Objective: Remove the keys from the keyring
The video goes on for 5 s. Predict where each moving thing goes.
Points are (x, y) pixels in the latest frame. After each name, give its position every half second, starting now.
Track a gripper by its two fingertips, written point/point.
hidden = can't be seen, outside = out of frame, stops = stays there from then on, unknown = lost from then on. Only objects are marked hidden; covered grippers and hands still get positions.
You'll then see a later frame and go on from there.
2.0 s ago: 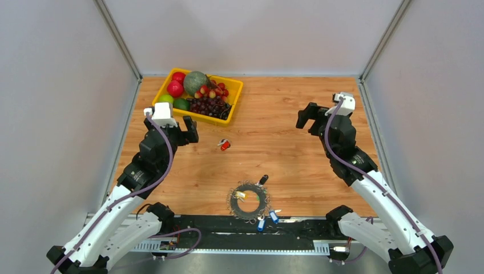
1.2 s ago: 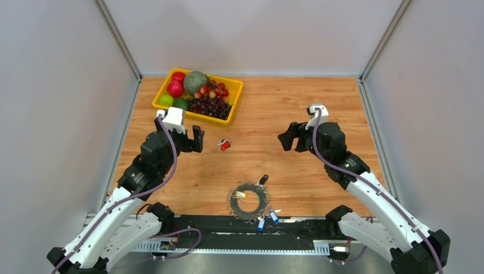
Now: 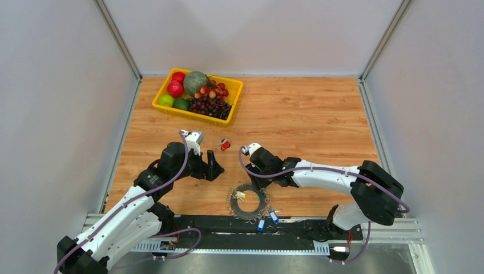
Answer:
large metal keyring with tagged keys: (249, 201) (244, 197) (241, 187) (248, 172) (246, 165) (245, 162) (245, 154) (241, 150) (235, 149) (232, 146) (231, 148)
robot's left gripper: (207, 165)/(223, 169) (207, 165)/(223, 169) (210, 165)/(224, 169) (216, 158)/(227, 162) (220, 147)/(230, 154) (216, 146)/(227, 157) (228, 156)/(236, 171) (226, 159)/(236, 173) (224, 160)/(234, 174) (227, 158)/(236, 174) (228, 159)/(235, 171)
robot's right gripper: (253, 183)/(260, 178) (253, 185)/(255, 184) (250, 174)/(250, 174) (250, 157)/(250, 157) (247, 146)/(247, 146) (246, 142)/(246, 142) (243, 142)/(243, 142) (239, 134)/(239, 134) (237, 126)/(237, 126) (234, 128)/(234, 128) (232, 130)/(232, 130)

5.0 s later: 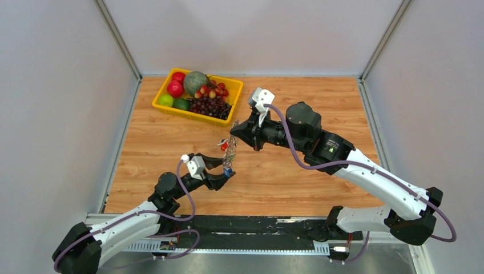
large metal keyring with tagged keys: (231, 148) (232, 148) (246, 155) (244, 159) (246, 147) (243, 142) (243, 135) (243, 134) stops
robot's left gripper: (228, 159)/(235, 172) (233, 168)/(233, 168) (230, 161)/(230, 161) (223, 154)/(223, 154) (225, 156)/(225, 156) (230, 165)/(230, 165) (231, 155)/(235, 162) (228, 151)/(236, 167) (231, 150)/(240, 169) (238, 150)/(245, 168) (241, 156)/(242, 159)
robot's right gripper: (231, 130)/(231, 130) (233, 129)/(233, 129) (257, 138)/(257, 138) (262, 150)/(262, 150) (261, 132)/(261, 132) (253, 122)/(253, 122) (246, 112)/(246, 112) (243, 110)/(243, 110) stops

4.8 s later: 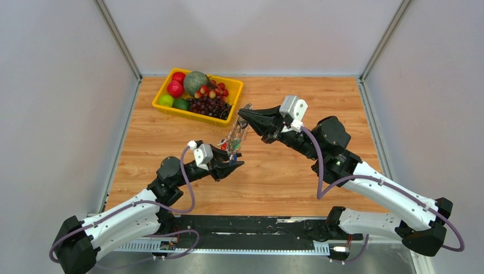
large metal keyring with tagged keys: (238, 133) (240, 133) (241, 133) (245, 138) (226, 160) (236, 161) (235, 166) (229, 181) stops
robot's left gripper: (241, 154)/(244, 161) (238, 154)/(241, 161) (238, 152)/(243, 162) (239, 156)/(239, 156) (225, 150)/(225, 150) (219, 152)/(219, 152) (220, 156)/(220, 156) (223, 162)/(223, 162) (224, 162)/(224, 162) stops
robot's right gripper: (239, 110)/(239, 110) (242, 110)/(242, 110) (243, 110)/(243, 110) (246, 112)/(246, 112) (262, 146)/(278, 125) (249, 162)/(254, 149) (239, 168)/(240, 160) (235, 169)/(237, 158) (229, 168)/(230, 162) (229, 166)/(229, 166) (232, 159)/(232, 159)

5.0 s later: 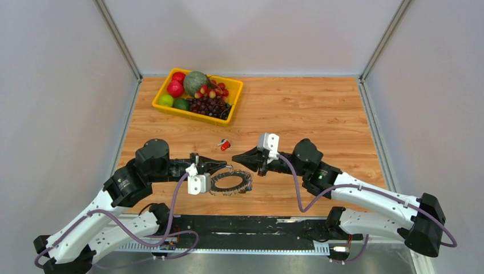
large metal keyring with tagged keys: (231, 182) (231, 182) (228, 179) (238, 180) (235, 178) (238, 176) (237, 179) (234, 179) (233, 175) (236, 174) (241, 173)
robot's right gripper: (232, 158)/(232, 158) (241, 165)/(243, 158) (235, 175)/(235, 169) (234, 172)/(235, 167) (235, 170)/(235, 165) (235, 172)/(235, 166) (234, 175)/(235, 167) (234, 174)/(234, 170) (231, 170)/(232, 165) (233, 166)/(233, 166) (239, 167)/(239, 167)

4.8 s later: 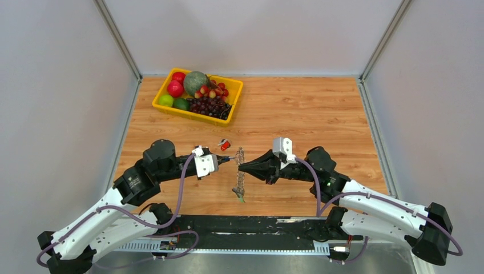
robot's left gripper: (229, 159)/(229, 159) (234, 166)/(234, 166) (233, 168)/(233, 168) (228, 162)/(228, 162) (227, 165)/(227, 165) (226, 160)/(226, 160) (224, 156)/(224, 156) (225, 158)/(225, 158) (227, 160)/(227, 160) stops
robot's right gripper: (238, 167)/(238, 167) (239, 165)/(239, 165) (239, 165)/(239, 164) (239, 172)/(240, 163) (235, 164)/(236, 158) (234, 166)/(235, 159) (242, 173)/(245, 159) (238, 172)/(244, 156) (237, 162)/(240, 154) (233, 159)/(235, 155) (232, 160)/(233, 156)

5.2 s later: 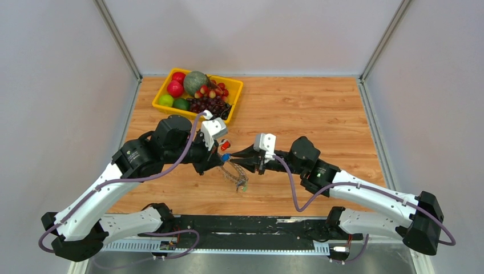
large metal keyring with tagged keys: (232, 172) (232, 169) (231, 169) (233, 165) (239, 162) (236, 162) (235, 164) (235, 164) (228, 169) (229, 175) (236, 175)
robot's right gripper: (230, 159)/(231, 155) (228, 159)/(229, 157) (231, 155)/(231, 155) (234, 150)/(234, 150) (232, 150)/(232, 150) (228, 144)/(228, 144) (231, 147)/(231, 147) (237, 151)/(237, 151) (241, 163)/(245, 160) (245, 166)/(248, 156) (241, 170)/(243, 159)

